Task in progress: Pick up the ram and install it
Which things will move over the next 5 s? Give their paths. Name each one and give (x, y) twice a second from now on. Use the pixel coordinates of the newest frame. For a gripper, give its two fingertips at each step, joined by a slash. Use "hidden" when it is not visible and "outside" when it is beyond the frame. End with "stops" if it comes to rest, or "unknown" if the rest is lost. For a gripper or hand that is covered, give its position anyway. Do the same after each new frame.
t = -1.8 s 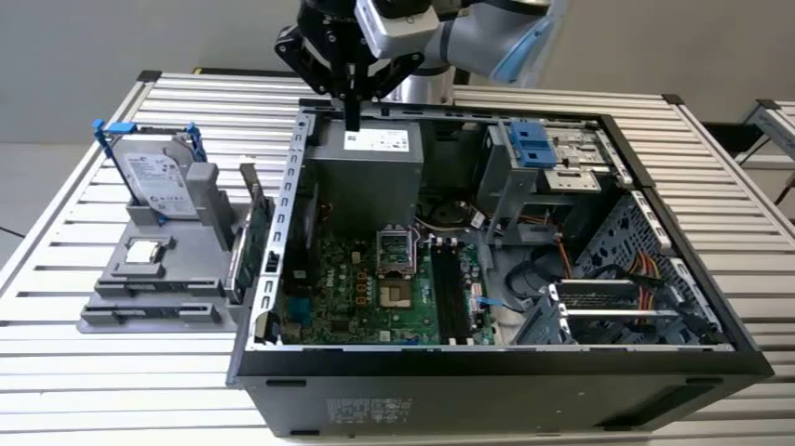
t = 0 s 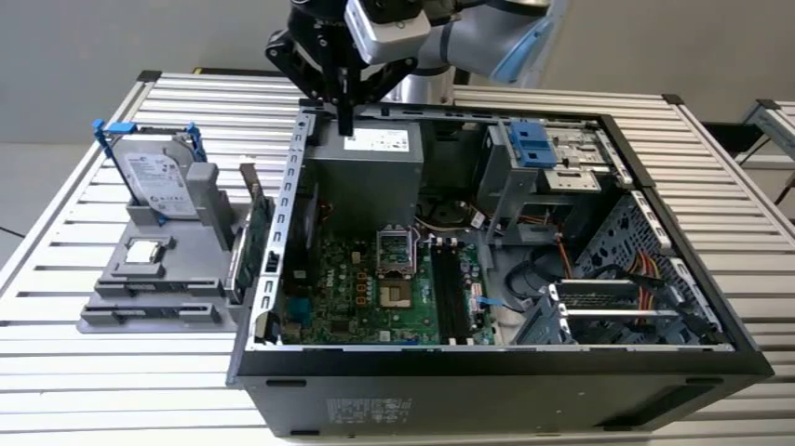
gripper: (349, 130)/(349, 130) (346, 132)/(346, 132) (343, 133)/(343, 133) (340, 135)/(340, 135) (336, 137)/(336, 137) (331, 139)/(331, 139) (325, 143)/(325, 143) (316, 147)/(316, 147) (309, 149)/(309, 149) (303, 150)/(303, 150) (296, 151)/(296, 151)

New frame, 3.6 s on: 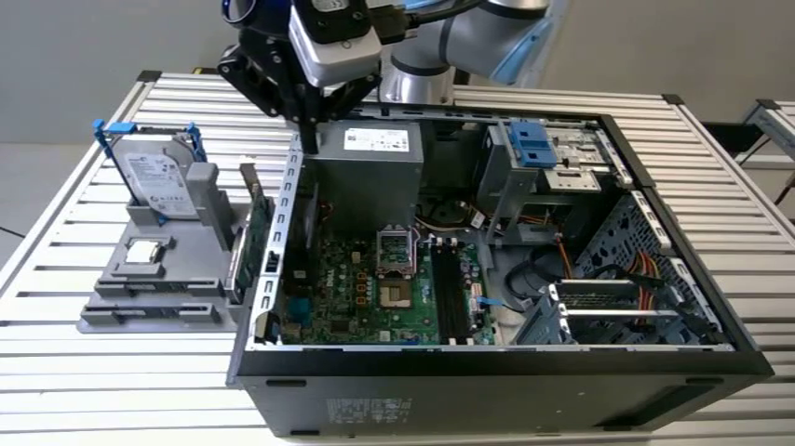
gripper: (315, 148)/(315, 148) (308, 149)/(308, 149) (301, 150)/(301, 150) (295, 151)/(295, 151) (290, 153)/(290, 153) (285, 156)/(285, 156) (281, 159)/(281, 159) (274, 161)/(274, 161) (268, 163)/(268, 163) (263, 165)/(263, 165) (256, 168)/(256, 168)

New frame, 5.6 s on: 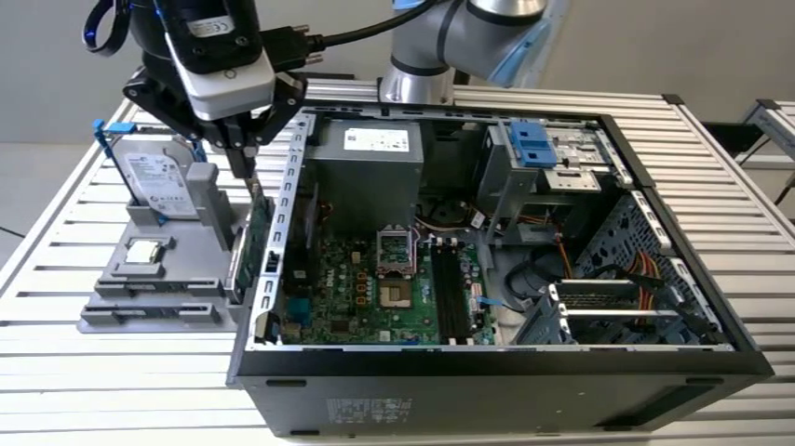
gripper: (248, 171)/(248, 171) (232, 173)/(232, 173) (212, 173)/(212, 173) (191, 172)/(191, 172) (175, 172)/(175, 172) (156, 172)/(156, 172) (137, 172)/(137, 172) (113, 171)/(113, 171) (95, 165)/(95, 165) (92, 153)/(92, 153) (95, 146)/(95, 146)

